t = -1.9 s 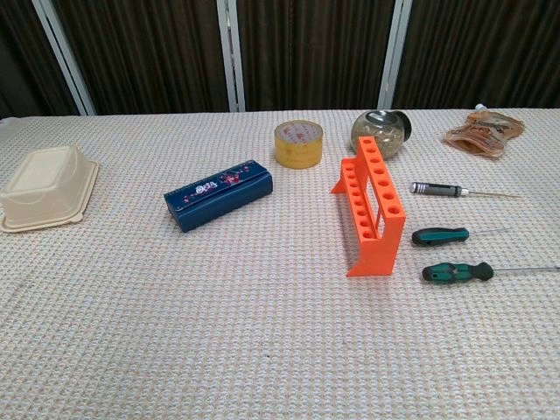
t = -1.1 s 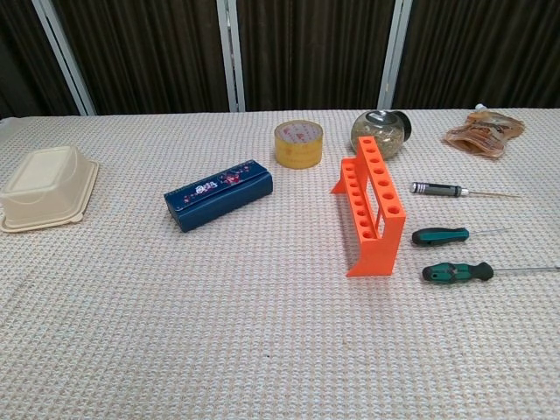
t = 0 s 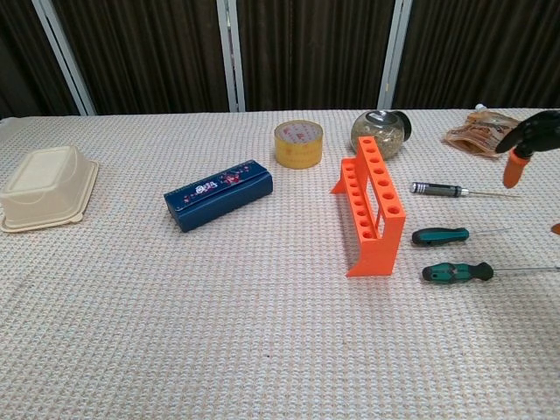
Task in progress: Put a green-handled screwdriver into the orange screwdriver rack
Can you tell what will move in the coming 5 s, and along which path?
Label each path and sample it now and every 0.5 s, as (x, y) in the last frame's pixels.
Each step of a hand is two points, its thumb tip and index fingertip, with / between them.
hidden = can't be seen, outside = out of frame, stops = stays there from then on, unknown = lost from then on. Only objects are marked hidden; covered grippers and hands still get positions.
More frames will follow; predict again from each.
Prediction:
large green and black screwdriver: (469, 272) (469, 272) (469, 272) (469, 272) (469, 272) (476, 283) (480, 290) (481, 291) (482, 291) (481, 291) (485, 231)
robot hand with orange fingertips: (553, 229)/(509, 185) (486, 232)/(458, 210) (487, 266)/(462, 249) (484, 272)/(452, 248) (481, 283)/(450, 258) (488, 295)/(458, 269) (496, 296)/(469, 270) (493, 315)/(464, 282) (481, 312)/(455, 282) (474, 305)/(458, 279) (477, 237)/(469, 204)

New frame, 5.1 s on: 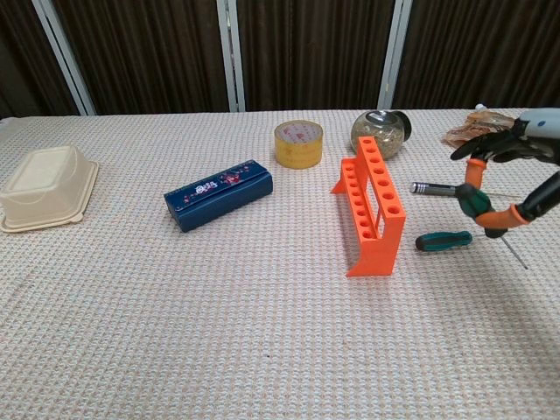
large green and black screwdriver: (486, 216) (484, 112) (449, 58) (413, 60) (402, 79) (400, 104) (397, 133) (394, 159) (392, 167) (382, 168) (367, 181)
robot hand with orange fingertips: (479, 220)/(472, 186) (488, 99)/(491, 70) (459, 29)/(465, 10) (419, 36)/(426, 15) (405, 63)/(411, 38) (401, 90)/(407, 64) (397, 121)/(402, 93) (397, 149)/(400, 118) (398, 158)/(396, 128) (403, 159)/(386, 127) (417, 159)/(392, 127)

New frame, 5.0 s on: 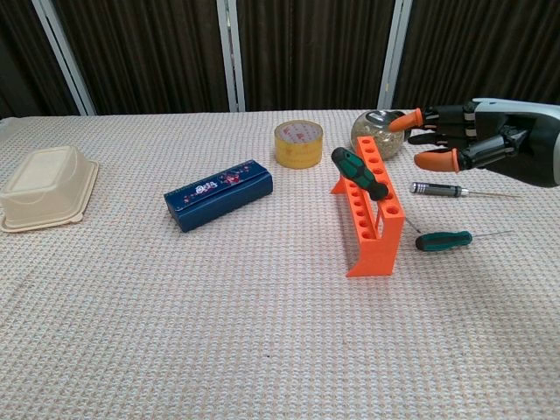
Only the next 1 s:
robot hand with orange fingertips: (417, 159)/(392, 127) (464, 127)/(435, 86) outside

